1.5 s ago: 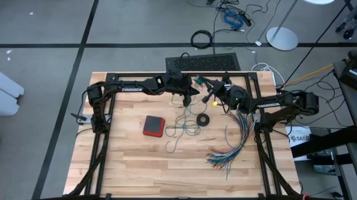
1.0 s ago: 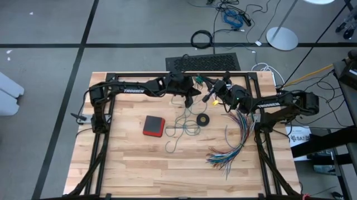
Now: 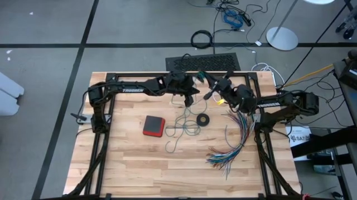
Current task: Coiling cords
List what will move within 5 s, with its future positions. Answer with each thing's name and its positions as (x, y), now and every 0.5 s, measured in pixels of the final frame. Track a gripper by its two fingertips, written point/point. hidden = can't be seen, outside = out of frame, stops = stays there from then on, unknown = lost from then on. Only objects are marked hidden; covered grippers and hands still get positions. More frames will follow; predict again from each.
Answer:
black spool with green winding: (200, 77) (203, 80) (206, 84) (206, 84) (206, 85) (206, 85) (207, 86) (207, 86) stops
robot's left gripper: (199, 91)/(199, 91) (200, 91)/(200, 91) (194, 82)/(194, 82) (198, 86)/(199, 90) (188, 83)/(190, 91) (196, 86)/(194, 94) (210, 88)/(208, 97) (212, 95)/(208, 103) (214, 93)/(212, 102) (213, 95)/(212, 98) (205, 87)/(205, 87)
robot's right gripper: (204, 73)/(204, 73) (206, 74)/(206, 74) (212, 78)/(212, 78) (213, 79)/(213, 79) (212, 79)/(212, 79) (212, 80)/(212, 80) (211, 80)/(211, 80) (212, 80)/(212, 80) (212, 80)/(212, 80) (210, 81)/(210, 81) (206, 83)/(206, 83)

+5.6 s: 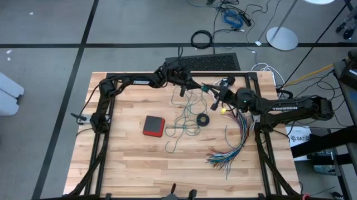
robot's left gripper: (201, 87)/(201, 87) (199, 86)/(199, 86) (198, 93)/(197, 93) (207, 101)/(204, 107) (210, 100)/(207, 106) (211, 102)/(208, 108) (212, 102)/(209, 107) (211, 99)/(209, 105) (214, 97)/(213, 103) (214, 101)/(214, 103) (210, 93)/(210, 93)

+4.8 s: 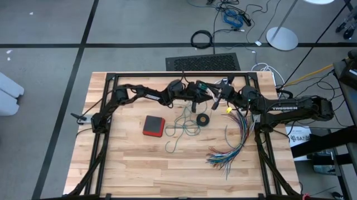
black spool with green winding: (203, 87) (204, 88) (209, 89) (209, 88) (206, 87) (205, 82) (204, 77) (203, 74) stops
robot's left gripper: (213, 98)/(213, 98) (206, 89)/(206, 89) (203, 87)/(203, 87) (204, 90)/(204, 90) (205, 90)/(205, 90) (209, 88)/(209, 88) (211, 86)/(211, 88) (212, 87)/(211, 88) (211, 92)/(210, 94) stops
robot's right gripper: (206, 83)/(206, 83) (206, 84)/(206, 84) (210, 85)/(210, 85) (211, 84)/(211, 84) (208, 84)/(208, 84) (207, 77)/(207, 77) (207, 73)/(207, 73) (207, 72)/(207, 72) (209, 69)/(209, 69) stops

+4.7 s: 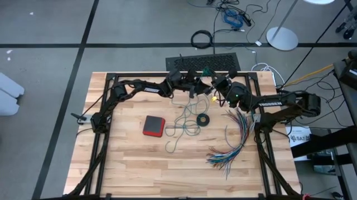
black spool with green winding: (206, 72) (205, 74) (204, 76) (204, 81) (205, 90) (206, 101) (204, 114) (203, 119) stops
green cord: (186, 118) (186, 118) (186, 119) (185, 119) (185, 121) (184, 122) stops
robot's left gripper: (213, 91)/(212, 93) (212, 92)/(211, 94) (211, 92)/(210, 95) (210, 96)/(208, 99) (205, 104)/(204, 106) (203, 114)/(203, 117) (202, 117)/(202, 120) stops
robot's right gripper: (211, 69)/(211, 69) (210, 69)/(210, 69) (208, 70)/(208, 70) (206, 75)/(206, 75) (205, 85)/(205, 85) (206, 97)/(206, 97) (206, 105)/(206, 105) (203, 107)/(203, 107) (205, 110)/(205, 110) stops

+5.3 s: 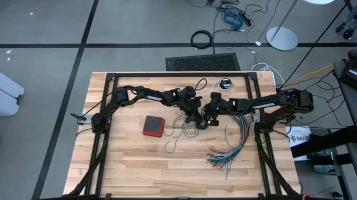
black spool with green winding: (204, 119) (205, 118) (209, 116) (210, 116) (210, 116) (211, 114) (211, 107) (209, 97) (209, 89) (209, 81) (212, 76)
green cord: (182, 125) (182, 125) (182, 125) (182, 125) (182, 125) (182, 125) (182, 124) (183, 124) (183, 122) (184, 119) (185, 117)
robot's left gripper: (202, 119)/(202, 123) (202, 119)/(202, 123) (202, 119)/(202, 123) (202, 119)/(202, 123) (202, 119)/(202, 123) (202, 119)/(202, 122) (205, 117)/(204, 119) (205, 122)/(205, 123) (204, 108)/(203, 110) (202, 97)/(200, 99) (204, 82)/(203, 85)
robot's right gripper: (206, 112)/(206, 110) (206, 112)/(206, 111) (209, 113)/(209, 111) (210, 114)/(210, 112) (210, 115)/(210, 112) (209, 111)/(209, 111) (209, 102)/(209, 102) (208, 92)/(208, 92) (207, 86)/(207, 86) (211, 77)/(211, 77) (214, 70)/(214, 70)

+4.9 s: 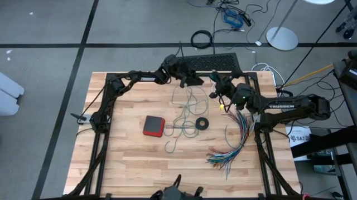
black spool with green winding: (213, 76) (212, 76) (211, 75) (210, 74) (210, 74) (210, 74) (210, 74) (210, 74) (209, 76) (206, 78) (204, 81)
robot's left gripper: (204, 83)/(202, 86) (206, 83)/(204, 85) (207, 87)/(205, 90) (210, 91)/(210, 95) (210, 93)/(210, 96) (210, 93)/(209, 96) (210, 95)/(210, 98) (210, 93)/(210, 96) (210, 93)/(210, 93) (213, 95)/(213, 95) (215, 91)/(215, 91)
robot's right gripper: (214, 72)/(214, 72) (212, 70)/(212, 70) (212, 70)/(212, 70) (212, 70)/(212, 70) (212, 70)/(212, 70) (212, 70)/(212, 70) (212, 70)/(212, 70) (212, 70)/(212, 70) (211, 70)/(211, 70) (207, 73)/(207, 73) (204, 75)/(204, 75)

